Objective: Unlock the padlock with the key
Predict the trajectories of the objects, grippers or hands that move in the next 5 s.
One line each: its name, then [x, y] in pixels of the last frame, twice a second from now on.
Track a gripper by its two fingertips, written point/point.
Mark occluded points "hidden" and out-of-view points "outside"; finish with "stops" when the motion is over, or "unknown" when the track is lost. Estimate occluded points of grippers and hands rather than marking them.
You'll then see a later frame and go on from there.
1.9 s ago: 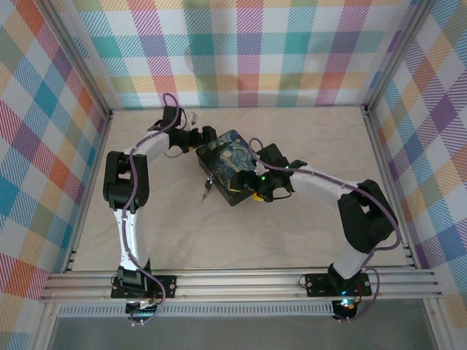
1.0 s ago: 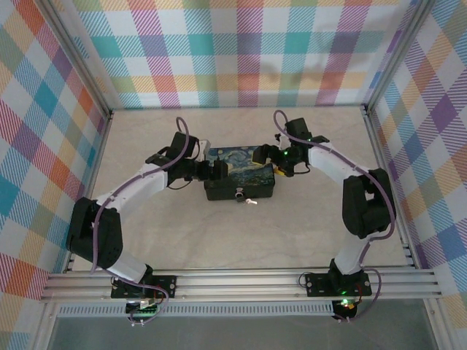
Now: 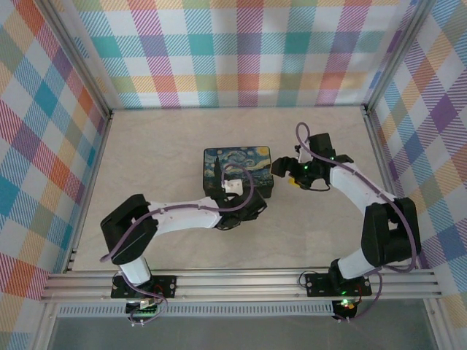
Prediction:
Starry Night tin box: [238, 173] [238, 173] [238, 171] [237, 170] [236, 168] [236, 167] [235, 167] [232, 167] [229, 168] [227, 168] [225, 167]
robot's left gripper: [228, 208]/[249, 206] [233, 200]/[249, 194] [233, 199]/[244, 194] [235, 196]/[242, 193] [234, 194]/[240, 192] [236, 194]/[242, 193] [238, 195]/[244, 193] [240, 196]/[245, 193] [239, 197]/[243, 194] stops
robot's right gripper: [272, 172]/[288, 181] [273, 174]/[288, 182] [274, 177]/[288, 186] [273, 178]/[287, 186] [273, 179]/[287, 188] [274, 188]/[287, 196] [264, 203]/[273, 206] [253, 205]/[257, 207] [251, 202]/[255, 203] [246, 202]/[249, 203] [244, 200]/[245, 201]

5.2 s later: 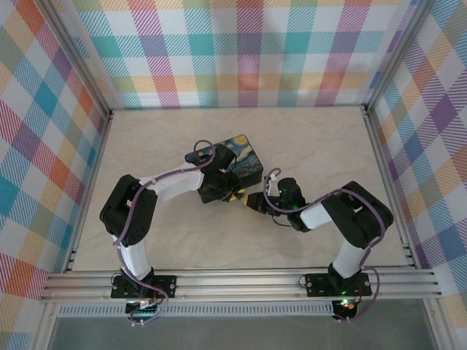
small black padlock: [236, 193] [232, 192] [234, 186] [238, 183] [240, 182] stops
silver keys on ring: [243, 200] [240, 198] [241, 192] [242, 189] [245, 190] stops
robot's left gripper: [237, 196]/[241, 192] [233, 194]/[237, 191] [235, 187]/[238, 183] [233, 188]/[241, 179] [233, 186]/[247, 175] [239, 186]/[254, 177] [237, 186]/[252, 179] [239, 187]/[249, 182] stops
robot's right gripper: [244, 200]/[244, 200] [240, 198]/[240, 198] [241, 188]/[241, 188] [243, 186]/[243, 186] [246, 188]/[246, 188] [247, 189]/[247, 189] [247, 189]/[247, 189] [247, 189]/[247, 189] [247, 188]/[248, 191] [252, 188]/[254, 191] [258, 190]/[264, 186]

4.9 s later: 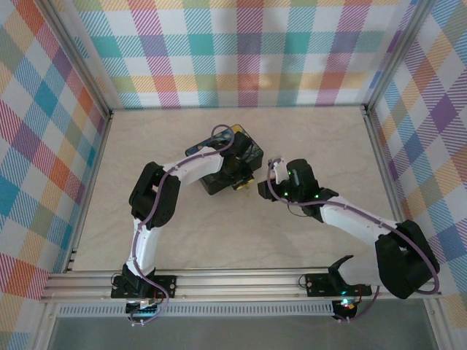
Starry Night tin box: [225, 159] [225, 158] [225, 157] [225, 156] [225, 155] [225, 155] [225, 155] [225, 154] [225, 153] [223, 151] [221, 149]
small black padlock: [242, 182] [241, 181] [241, 180] [240, 179] [239, 178] [239, 177] [239, 177] [239, 177] [238, 177] [236, 174] [234, 172]
robot's left gripper: [242, 185]/[248, 182] [242, 185]/[248, 181] [242, 184]/[248, 180] [243, 183]/[249, 180] [243, 182]/[249, 178] [243, 181]/[248, 177] [242, 181]/[248, 177] [243, 181]/[248, 177] [243, 180]/[248, 176] [242, 177]/[248, 173] [240, 175]/[246, 171]
robot's right gripper: [258, 185]/[263, 183] [252, 196]/[255, 191] [248, 192]/[250, 187] [247, 189]/[249, 185] [245, 182]/[246, 180] [244, 185]/[247, 178] [250, 187]/[252, 183] [248, 184]/[250, 180] [247, 182]/[248, 180] [245, 180]/[246, 178] [243, 177]/[244, 175]

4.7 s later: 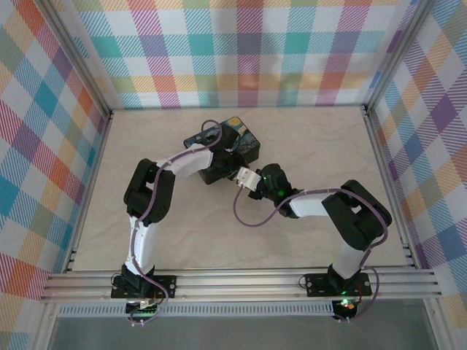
robot's right gripper: [244, 178]/[245, 177] [242, 176]/[243, 175] [244, 174]/[245, 174] [245, 172]/[245, 172] [249, 171]/[252, 171] [242, 180]/[247, 175] [245, 180]/[248, 173] [245, 177]/[248, 169] [242, 179]/[245, 172] stops

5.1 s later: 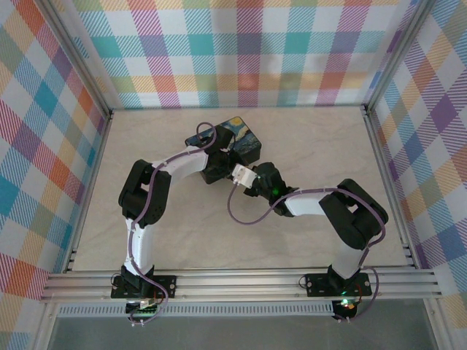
robot's left gripper: [242, 175]/[246, 170] [243, 174]/[246, 171] [243, 173]/[246, 170] [243, 172]/[246, 169] [242, 174]/[247, 169] [238, 178]/[246, 169] [235, 179]/[245, 168] [218, 175]/[228, 161] [198, 171]/[210, 158] [187, 157]/[204, 149] [189, 158]/[207, 152]
robot's right gripper: [242, 174]/[243, 173] [242, 175]/[242, 175] [242, 174]/[242, 174] [243, 173]/[243, 173] [244, 175]/[244, 175] [247, 174]/[247, 174] [247, 173]/[247, 173] [250, 169]/[250, 169] [238, 164]/[244, 165] [240, 171]/[246, 171] [241, 171]/[242, 171]

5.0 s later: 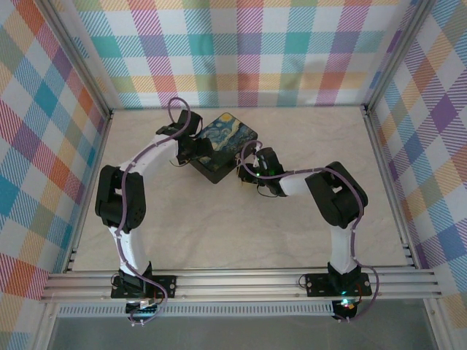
Starry Night tin box: [221, 147] [219, 145] [217, 144] [215, 142] [213, 140] [213, 140] [211, 137] [216, 140] [218, 146] stops
small black padlock: [239, 166] [239, 162] [239, 158] [238, 154] [236, 148] [237, 147] [236, 143] [239, 151] [238, 160] stops
silver keys on ring: [242, 179] [241, 174] [240, 169] [239, 164] [238, 157] [238, 155] [237, 152] [239, 158] [234, 169] [233, 173] [233, 173]
robot's left gripper: [189, 158]/[207, 151] [188, 160]/[205, 155] [188, 161]/[205, 155] [189, 162]/[205, 155] [189, 162]/[205, 155] [188, 164]/[203, 156] [188, 164]/[203, 156] [185, 168]/[201, 159] [179, 168]/[195, 160] stops
robot's right gripper: [241, 171]/[242, 171] [243, 168]/[244, 168] [242, 161]/[242, 161] [241, 152]/[241, 152] [241, 145]/[241, 145] [241, 145]/[241, 145] [240, 141]/[240, 141] [242, 150]/[242, 150] [244, 165]/[244, 165] [236, 166]/[243, 167] [235, 164]/[243, 166]

